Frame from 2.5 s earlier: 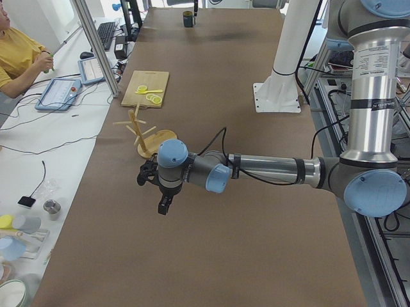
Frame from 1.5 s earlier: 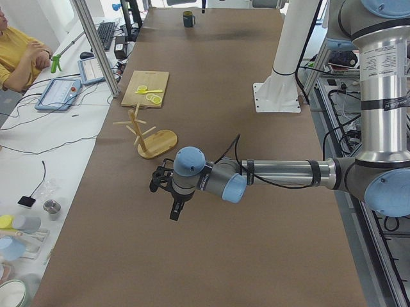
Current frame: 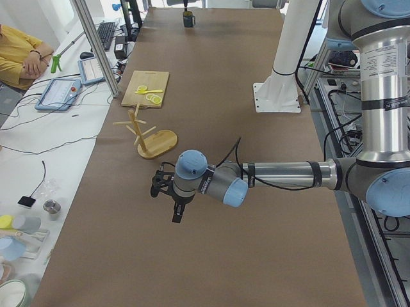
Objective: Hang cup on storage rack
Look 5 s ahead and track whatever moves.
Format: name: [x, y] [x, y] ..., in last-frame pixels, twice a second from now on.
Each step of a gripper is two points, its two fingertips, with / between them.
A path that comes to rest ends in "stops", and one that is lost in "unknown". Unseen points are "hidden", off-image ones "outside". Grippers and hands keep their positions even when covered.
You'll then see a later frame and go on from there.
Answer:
dark blue mug with yellow interior: [189, 19] [189, 19] [189, 19] [189, 19] [186, 20] [182, 20] [186, 36] [192, 56] [197, 70] [202, 84] [205, 93]
robot's left gripper: [176, 218]/[182, 196] [176, 218]/[181, 196] [176, 218]/[182, 196] [176, 218]/[182, 196] [176, 218]/[182, 197] [176, 217]/[181, 195] [173, 214]/[179, 192] [167, 204]/[174, 183] [168, 191]/[173, 171] [170, 188]/[175, 168] [171, 183]/[177, 163]
robot's right gripper: [185, 12]/[186, 7] [188, 13]/[188, 7] [189, 14]/[189, 8] [189, 16]/[189, 11] [189, 16]/[189, 15] [182, 15]/[182, 14] [182, 28]/[182, 28] [193, 53]/[193, 53] [207, 70]/[207, 70] [208, 83]/[208, 82] [204, 83]/[210, 81]

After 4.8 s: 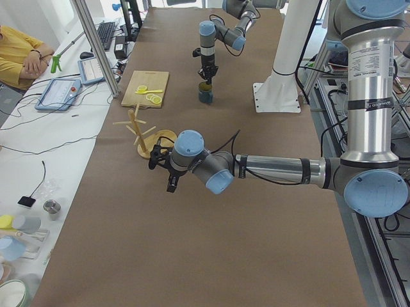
dark blue mug with yellow interior: [205, 93] [205, 93] [205, 93] [205, 93] [205, 93] [205, 93] [205, 93] [205, 93] [205, 93] [197, 89] [185, 85]
robot's left gripper: [170, 186]/[175, 166] [177, 168]/[183, 149] [189, 131]/[197, 116] [197, 107]/[206, 95] [212, 106]/[219, 96] [214, 102]/[222, 94] [209, 102]/[217, 95] [206, 106]/[213, 98] [206, 103]/[212, 98] [207, 98]/[209, 96] [199, 90]/[200, 88]
robot's right gripper: [207, 86]/[210, 85] [194, 68]/[205, 65] [188, 53]/[198, 49] [185, 51]/[192, 46] [182, 50]/[188, 44] stops

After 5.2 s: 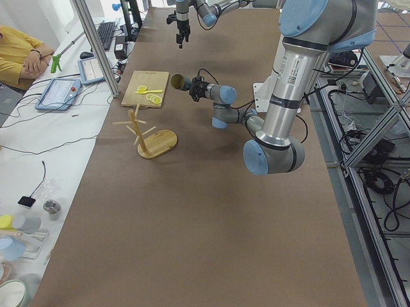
dark blue mug with yellow interior: [180, 82] [162, 88] [144, 94] [135, 100] [133, 105] [131, 111] stops
robot's left gripper: [191, 90]/[192, 86] [171, 84]/[170, 80] [149, 95]/[147, 92] [145, 97]/[143, 95] [144, 101]/[141, 100] [143, 108]/[137, 105] [147, 110]/[133, 102] [152, 126]/[138, 113] [152, 147]/[145, 127] [138, 179]/[142, 155] [131, 205]/[140, 183]
robot's right gripper: [181, 50]/[186, 44] [180, 49]/[185, 43] [179, 49]/[185, 43] [180, 51]/[185, 44] [180, 52]/[186, 45] [180, 52]/[185, 45] [180, 51]/[185, 45] [179, 49]/[184, 43] [176, 43]/[182, 37] [176, 27]/[180, 22] [180, 14]/[183, 8]

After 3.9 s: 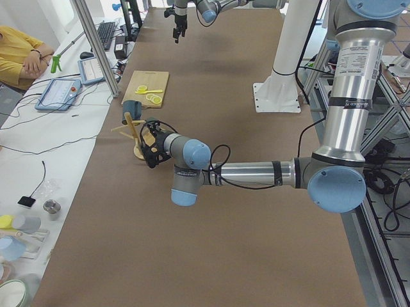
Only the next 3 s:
robot's left gripper: [155, 141]/[145, 122] [143, 169]/[144, 146] [131, 198]/[139, 175] [133, 219]/[143, 198] [146, 224]/[153, 202] [161, 220]/[164, 197] [179, 226]/[183, 203]
robot's right gripper: [177, 46]/[183, 40] [175, 33]/[180, 27] [179, 17]/[183, 11] [184, 10]/[186, 3] [188, 8]/[190, 1] [193, 9]/[194, 3] [196, 11]/[198, 5]

